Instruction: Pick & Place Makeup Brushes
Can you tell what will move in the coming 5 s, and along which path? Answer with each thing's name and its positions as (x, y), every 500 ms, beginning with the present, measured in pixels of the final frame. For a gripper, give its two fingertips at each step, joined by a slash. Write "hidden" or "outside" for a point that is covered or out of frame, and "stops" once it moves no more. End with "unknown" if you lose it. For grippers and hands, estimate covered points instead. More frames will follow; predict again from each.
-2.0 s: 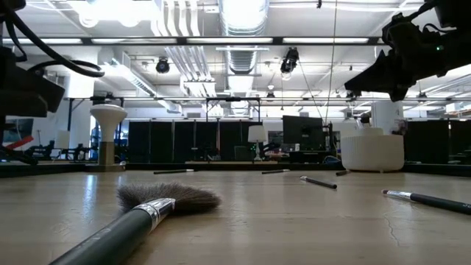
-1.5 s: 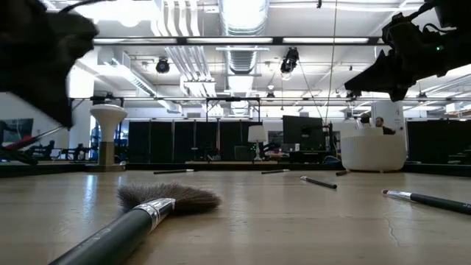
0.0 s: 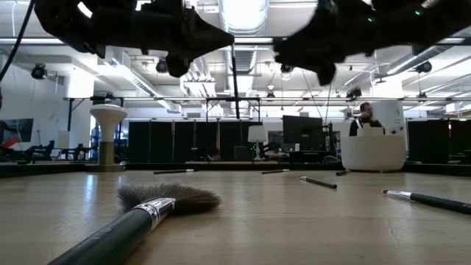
thin black makeup brush: (235, 79) (238, 74) (238, 74) (282, 77) (333, 85) (341, 115) (348, 137) (352, 150) stops
robot's left gripper: (231, 40)/(231, 40) (236, 29)/(236, 29) (236, 28)/(236, 28) (226, 31)/(226, 31) (215, 41)/(215, 41) (215, 45)/(215, 45) (215, 46)/(215, 45) (214, 59)/(214, 59) (206, 67)/(206, 67) (205, 71)/(205, 71) (204, 73)/(204, 73)
robot's right gripper: (273, 50)/(274, 58) (240, 48)/(244, 59) (228, 45)/(229, 50) (271, 50)/(271, 51) (327, 73)/(327, 73) (332, 107)/(333, 107) (334, 123)/(335, 123) (339, 115)/(341, 115) (336, 94)/(336, 94) (373, 109)/(373, 109) outside

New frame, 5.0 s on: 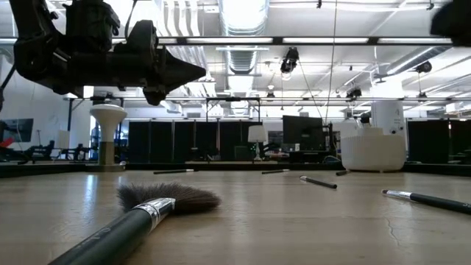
thin black makeup brush: hidden hidden hidden hidden hidden (445, 125) (352, 82) (343, 90) (335, 99) (344, 115) (348, 126)
robot's right gripper: outside outside outside outside outside (404, 114)/(404, 115) (328, 58)/(329, 58) (336, 56)/(336, 55) (322, 86)/(322, 86) (335, 105)/(335, 105) (341, 111)/(342, 111)

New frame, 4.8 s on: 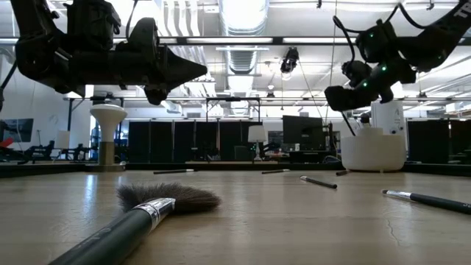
thin black makeup brush: (349, 125) (348, 128) (351, 140) (354, 150) stops
black makeup brush with silver ferrule: (175, 172) (175, 172) (175, 172) (175, 172) (175, 172) (175, 172) (175, 172) (175, 167) (178, 150) (189, 128) (200, 105)
robot's left gripper: (205, 71)/(205, 71) (205, 71)/(205, 71) (205, 71)/(205, 71) (204, 88)/(204, 88) (195, 137)/(195, 137) (193, 153)/(197, 153) (189, 164)/(194, 164) (188, 170)/(190, 171) (207, 133)/(207, 133) (210, 92)/(210, 92) (209, 85)/(209, 85)
robot's right gripper: (339, 110)/(340, 110) (343, 116)/(344, 116) (340, 115)/(345, 114) (332, 107)/(332, 107) (333, 116)/(333, 116) (337, 121)/(337, 121) (337, 121)/(337, 121) (335, 119)/(335, 119) (335, 121)/(335, 121) (328, 118)/(328, 118) (328, 120)/(328, 120)

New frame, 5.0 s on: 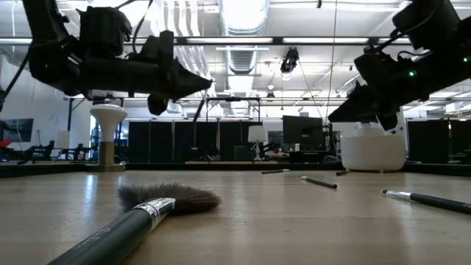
black makeup brush with silver ferrule: (200, 105) (243, 97) (283, 85) (286, 80) (280, 88) (258, 99) (247, 101) (249, 100) (251, 98) (281, 101) (326, 108)
robot's left gripper: (209, 85)/(209, 85) (246, 86)/(246, 86) (287, 47)/(287, 47) (292, 40)/(292, 40) (291, 43)/(291, 43) (255, 64)/(255, 64) (251, 65)/(251, 65) (251, 64)/(251, 64) (250, 59)/(250, 59) (219, 61)/(219, 58) (210, 73)/(210, 72)
robot's right gripper: (328, 120)/(328, 120) (332, 125)/(332, 125) (331, 126)/(331, 126) (327, 113)/(327, 113) (325, 109)/(325, 111) (308, 96)/(309, 102) (257, 90)/(263, 101) (243, 77)/(249, 87) (243, 82)/(243, 82) (262, 78)/(262, 79) (317, 87)/(317, 87)

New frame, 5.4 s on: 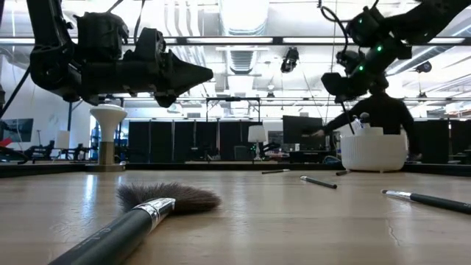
black makeup brush with silver ferrule: (347, 117) (351, 128) (355, 139) (357, 144) (356, 147) stops
robot's left gripper: (210, 76)/(210, 74) (211, 77)/(210, 76) (210, 78)/(210, 77) (210, 80)/(210, 79) (210, 82)/(210, 80) (208, 86)/(208, 84) (201, 90)/(201, 89) stops
robot's right gripper: (336, 102)/(336, 102) (338, 120)/(339, 120) (344, 128)/(346, 128) (346, 129)/(348, 129) (345, 126)/(349, 126) (343, 116)/(347, 116) (327, 88)/(327, 88) (328, 93)/(328, 93) (337, 117)/(337, 117) (353, 147)/(354, 147) (341, 152)/(355, 153)

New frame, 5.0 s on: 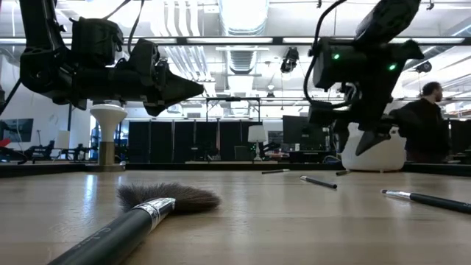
black makeup brush with silver ferrule: (343, 173) (343, 173) (341, 173) (354, 174) (370, 176) (383, 177) (384, 177) (390, 177) (379, 123) (360, 71) (346, 55)
robot's right gripper: (341, 152)/(355, 153) (333, 163)/(346, 164) (333, 175)/(343, 175) (353, 175)/(354, 175) (392, 180)/(393, 180) (375, 164)/(391, 165) (352, 171)/(363, 171) (353, 178)/(356, 178) (343, 112)/(344, 112) (339, 47)/(340, 47) (332, 41)/(332, 41)

